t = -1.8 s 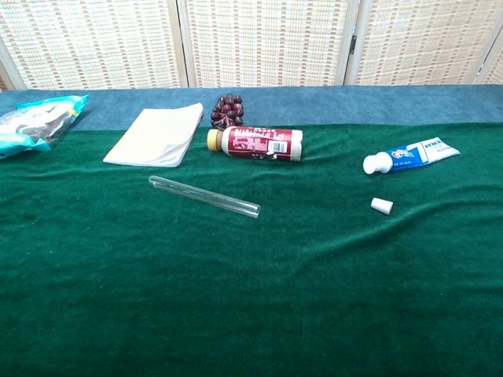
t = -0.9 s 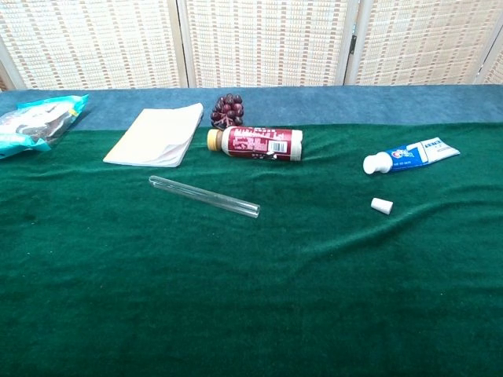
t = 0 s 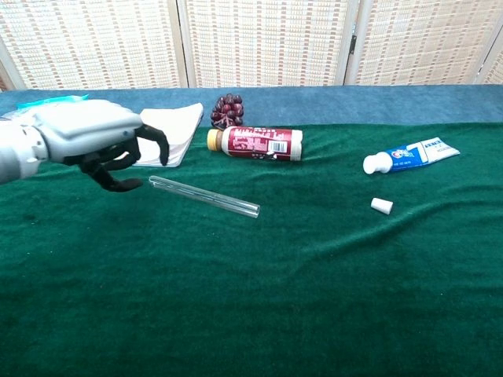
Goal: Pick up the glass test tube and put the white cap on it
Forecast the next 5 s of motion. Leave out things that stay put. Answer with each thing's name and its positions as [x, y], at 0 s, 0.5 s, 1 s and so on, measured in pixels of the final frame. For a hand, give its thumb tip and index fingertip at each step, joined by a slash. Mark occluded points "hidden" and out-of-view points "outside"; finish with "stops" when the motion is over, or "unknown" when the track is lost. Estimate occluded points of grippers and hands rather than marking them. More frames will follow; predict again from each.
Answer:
glass test tube: [204, 196] [204, 196] [204, 196] [204, 198] [203, 197] [181, 180] [135, 164] [90, 149] [78, 153] [77, 158] [77, 162]
white cap: [382, 206] [382, 206] [382, 206] [382, 206] [382, 206] [382, 206] [382, 206] [382, 206] [382, 206] [381, 206] [373, 200]
left robot hand: [141, 183]/[164, 164] [172, 196]/[194, 179] [187, 204]/[202, 187] [190, 203]/[200, 191] [191, 201]/[199, 189] [172, 187]/[179, 175] [127, 176]/[133, 163] [83, 167]/[89, 154] [71, 170]/[75, 158] [71, 176]/[75, 163] [72, 181]/[76, 168]
right robot hand: outside outside outside outside outside outside outside [499, 171]/[464, 115] [439, 197]/[401, 150] [402, 205]/[369, 164] [380, 199]/[349, 160]

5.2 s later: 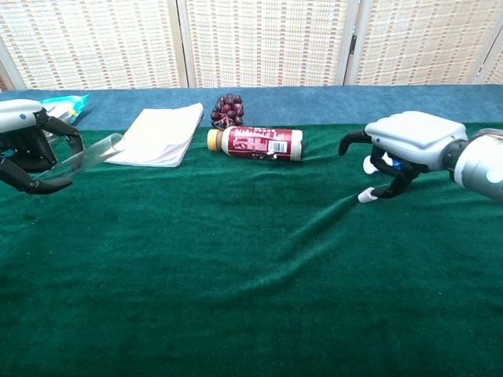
glass test tube: [76, 163] [74, 166] [73, 164] [72, 168] [72, 171] [69, 172] [67, 171] [81, 156] [118, 154] [151, 165] [161, 167]
white cap: [368, 196] [363, 192] [365, 192] [365, 192] [365, 192] [365, 192] [365, 193] [345, 165] [265, 97] [220, 88] [215, 101]
left robot hand: [72, 182]/[75, 170] [69, 185]/[75, 174] [69, 184]/[75, 174] [68, 189]/[73, 180] [70, 192]/[74, 184] [68, 194]/[73, 186] [69, 194]/[72, 186] [84, 181]/[88, 174] [120, 181]/[123, 174] [149, 189]/[151, 183] [158, 192]/[161, 186]
right robot hand: [373, 192]/[342, 154] [363, 186]/[333, 149] [387, 185]/[363, 156] [382, 197]/[364, 176] [375, 199]/[361, 181] [368, 194]/[359, 183] [369, 195]/[362, 184] [350, 167]/[341, 154] [273, 97]/[262, 79] [227, 88]/[217, 69] [221, 101]/[211, 83]

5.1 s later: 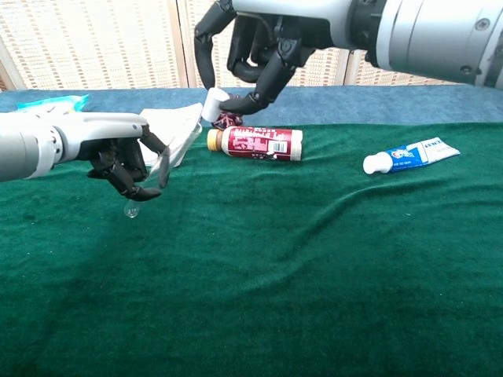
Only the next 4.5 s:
glass test tube: [163, 167] [165, 166] [167, 167] [165, 169] [163, 169] [153, 165] [146, 171] [145, 184] [159, 203] [159, 202]
white cap: [215, 104] [205, 107] [199, 110] [196, 116] [196, 119] [186, 119] [185, 140] [193, 177] [211, 213] [211, 212]
left robot hand: [160, 192]/[163, 186] [163, 191]/[165, 186] [165, 191]/[167, 185] [165, 191]/[167, 185] [163, 190]/[165, 184] [151, 186]/[153, 180] [142, 189]/[145, 180] [138, 197]/[145, 182] [141, 207]/[158, 185] [92, 148]/[112, 122]
right robot hand: [220, 105]/[210, 87] [210, 108]/[200, 91] [204, 111]/[194, 94] [201, 118]/[191, 101] [201, 122]/[191, 105] [210, 105]/[176, 54] [264, 85]/[222, 13] [343, 69]/[314, 0] [355, 79]/[318, 10] [433, 90]/[394, 27]

